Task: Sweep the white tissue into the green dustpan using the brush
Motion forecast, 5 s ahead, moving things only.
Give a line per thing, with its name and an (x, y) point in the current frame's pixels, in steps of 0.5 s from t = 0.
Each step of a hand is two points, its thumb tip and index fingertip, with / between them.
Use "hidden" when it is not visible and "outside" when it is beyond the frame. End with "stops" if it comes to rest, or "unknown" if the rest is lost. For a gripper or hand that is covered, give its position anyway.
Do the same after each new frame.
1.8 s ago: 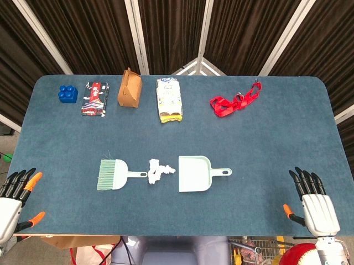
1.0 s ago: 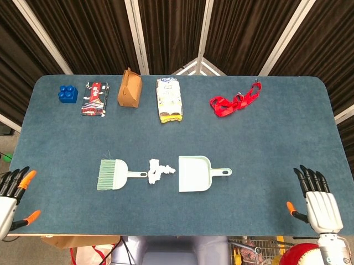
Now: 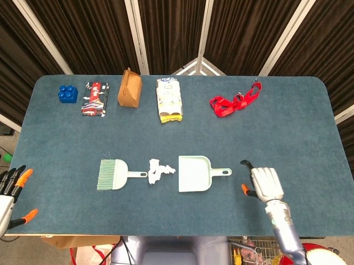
green hand brush: (118, 174) (118, 174) (118, 174) (118, 174) (118, 174) (118, 174) (118, 174) (118, 174) (118, 174) (123, 173) (133, 168)
green dustpan: (199, 173) (199, 173) (199, 172) (200, 171) (201, 170) (202, 170) (204, 171) stops
crumpled white tissue: (164, 171) (164, 171) (164, 171) (164, 171) (164, 171) (164, 171) (164, 171) (164, 171) (164, 171) (164, 171) (168, 185)
left robot hand: (37, 210)/(32, 170) (38, 210)/(33, 170) (38, 210)/(34, 170) (44, 203)/(42, 163) (71, 184)/(72, 152) (99, 173)/(102, 153) (117, 176)/(119, 166) (129, 178)/(131, 169) (131, 178)/(133, 170) (134, 176)/(136, 169) (143, 171)/(144, 163)
right robot hand: (243, 185)/(241, 162) (229, 180)/(229, 165) (224, 177)/(224, 167) (225, 174)/(224, 166) (226, 173)/(226, 164) (228, 172)/(227, 164) (230, 172)/(228, 163) (232, 172)/(231, 164) stops

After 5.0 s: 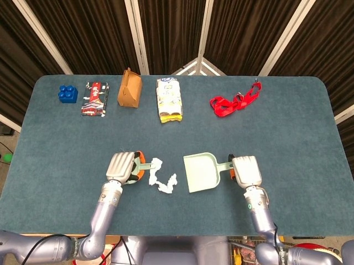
green hand brush: (133, 168) (143, 171) (160, 172) (180, 165) (182, 159) (179, 169) (176, 176) (176, 177) (176, 181) (179, 173) (182, 163)
crumpled white tissue: (155, 171) (155, 171) hidden hidden (185, 165) (183, 165) (181, 165) (180, 165) (177, 165) (179, 164) (178, 158)
crumpled white tissue: (168, 185) (168, 185) (168, 185) (177, 185) (186, 190) (186, 191) (185, 191) (185, 191) (184, 191) (183, 190) (184, 185)
left robot hand: (143, 171)/(144, 163) (151, 173)/(152, 165) (168, 173)/(169, 165) (189, 165)/(188, 155) (186, 162)/(185, 151) (182, 170)/(181, 160) (179, 176)/(177, 165) (178, 178)/(175, 167) (180, 181)/(177, 171) (184, 174)/(182, 163) (185, 163)/(183, 152)

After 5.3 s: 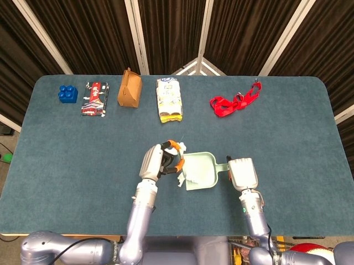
green hand brush: (180, 160) (166, 158) (163, 152) (165, 167) (174, 174) (190, 165) (181, 150) (167, 145) (157, 141) (159, 144) (170, 150)
green dustpan: (205, 171) (204, 170) (205, 167) (204, 171) (203, 171) (205, 170) (207, 167) (206, 162) (207, 155) stops
crumpled white tissue: (174, 149) (174, 149) (174, 149) (174, 149) (174, 149) (174, 149) (174, 149) (174, 149) (174, 149) (175, 150) (183, 149)
crumpled white tissue: (187, 179) (186, 179) (186, 178) (186, 179) (187, 179) (200, 174) (201, 173) (200, 168) (200, 162) stops
left robot hand: (183, 160)/(180, 149) (169, 159)/(166, 148) (165, 155)/(163, 144) (167, 167)/(165, 156) (177, 175)/(176, 165) (194, 168)/(193, 158) (183, 153)/(181, 144) (169, 148)/(168, 139) (159, 144)/(159, 135) (162, 148)/(162, 139) (175, 154)/(175, 145)
right robot hand: (230, 171)/(228, 162) (228, 171)/(227, 162) (229, 168)/(228, 160) (228, 171)/(227, 163) (227, 172)/(225, 163) (229, 170)/(228, 162) (232, 168)/(231, 160) (230, 162)/(228, 154) (231, 157)/(230, 148) stops

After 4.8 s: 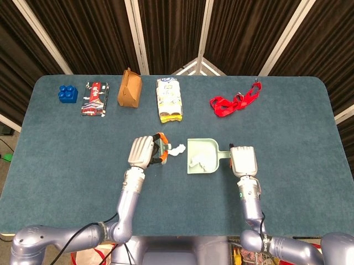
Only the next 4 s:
green hand brush: (162, 149) (183, 152) (183, 148) (166, 136) (147, 131) (125, 140) (115, 149) (116, 161) (116, 161)
crumpled white tissue: (175, 150) (194, 147) (197, 148) (197, 152) stops
left robot hand: (166, 152)/(167, 143) (188, 156)/(187, 147) (185, 152)/(185, 143) (168, 140)/(167, 130) (150, 138)/(149, 128) (120, 147)/(126, 131) (108, 157)/(122, 123) (106, 164)/(112, 126) (84, 179)/(86, 139)
right robot hand: (231, 158)/(231, 150) (232, 156)/(231, 147) (231, 158)/(231, 149) (231, 162)/(228, 139) (235, 164)/(232, 137) (240, 165)/(237, 139) (246, 162)/(244, 136) (257, 160)/(255, 133) (263, 171)/(263, 140)

